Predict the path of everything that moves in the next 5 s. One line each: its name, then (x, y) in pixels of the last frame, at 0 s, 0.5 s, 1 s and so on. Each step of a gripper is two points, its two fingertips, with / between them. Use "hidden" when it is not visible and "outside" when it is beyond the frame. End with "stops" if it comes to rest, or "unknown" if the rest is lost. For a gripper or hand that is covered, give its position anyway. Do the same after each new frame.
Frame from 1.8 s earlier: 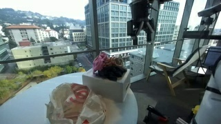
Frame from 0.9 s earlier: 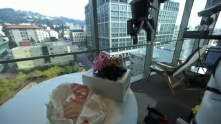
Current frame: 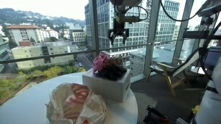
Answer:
pink cloth: (100, 62) (100, 62) (100, 62) (101, 63) (101, 64) (100, 62) (99, 55) (93, 55) (86, 65) (83, 72) (80, 79)
gripper: (124, 43)/(113, 45) (113, 48)/(103, 49) (110, 54)/(100, 56) (107, 57)/(97, 59) (106, 60)/(102, 61) (104, 59)/(104, 59) (102, 44)/(101, 44) (90, 37)/(89, 37) (89, 56)/(88, 56) (87, 70)/(87, 71) (77, 68)/(76, 68)

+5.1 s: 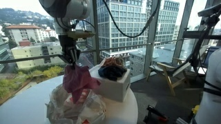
pink cloth: (79, 81) (81, 94) (81, 101) (75, 102) (75, 104) stops
white plastic bag with red print: (76, 105) (76, 105) (75, 105) (72, 104) (70, 104) stops
gripper: (75, 68)/(74, 69) (75, 81)/(75, 82) (76, 92)/(75, 93) (65, 89)/(65, 90) (72, 87)/(68, 91) (83, 72)/(74, 78) (86, 71)/(77, 77) (93, 67)/(84, 72) (103, 61)/(93, 64) (108, 59)/(98, 62) (113, 57)/(104, 61)

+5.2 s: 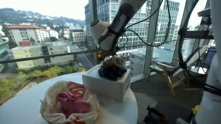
peach cloth: (113, 63) (113, 64) (114, 64) (101, 61) (86, 57) (71, 53) (70, 80) (69, 84) (71, 79) (73, 77) (74, 79)
gripper: (113, 58)/(104, 62) (113, 63)/(107, 66) (110, 65)/(109, 65) (105, 58)/(104, 58) (92, 38)/(90, 38) (69, 40)/(67, 40) (67, 73)/(65, 74) (65, 77)/(63, 78) (67, 67)/(65, 68) (69, 66)/(67, 67) (71, 63)/(70, 64)

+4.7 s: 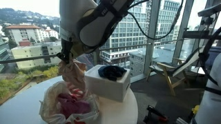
peach cloth: (73, 75) (75, 83) (76, 89) (76, 95) (75, 97) (74, 98) stops
gripper: (69, 62)/(68, 63) (72, 69)/(71, 70) (70, 79)/(69, 80) (71, 92)/(70, 93) (71, 99)/(70, 100) (65, 96)/(60, 100) (78, 66)/(68, 71) (100, 57)/(90, 60) (114, 60)/(104, 63) (116, 68)/(106, 70) (114, 72)/(106, 73)

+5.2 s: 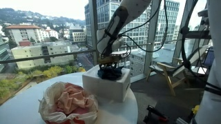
peach cloth: (74, 99) (74, 99) (74, 99) (74, 99) (74, 100) (74, 101) (74, 103) (73, 105) stops
dark navy cloth: (110, 73) (104, 73) (86, 74) (73, 79) (63, 85) (69, 94) (70, 99) (68, 103) stops
gripper: (113, 72)/(106, 73) (105, 72)/(102, 73) (86, 66)/(82, 66) (68, 67)/(64, 68) (62, 75)/(58, 77) (74, 86)/(71, 88) (69, 96)/(66, 98) (70, 102)/(67, 105) (71, 106)/(68, 109) (64, 94)/(57, 101) (68, 81)/(61, 90)

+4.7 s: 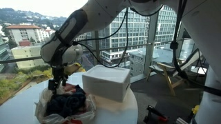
gripper: (64, 86)/(56, 94) (71, 81)/(64, 90) (70, 83)/(64, 92) (71, 82)/(65, 92) (72, 86)/(68, 91) (77, 89)/(76, 90) (79, 93)/(78, 94) (79, 90)/(78, 91) (86, 88)/(81, 92) (96, 89)/(86, 96) (99, 89)/(90, 97)

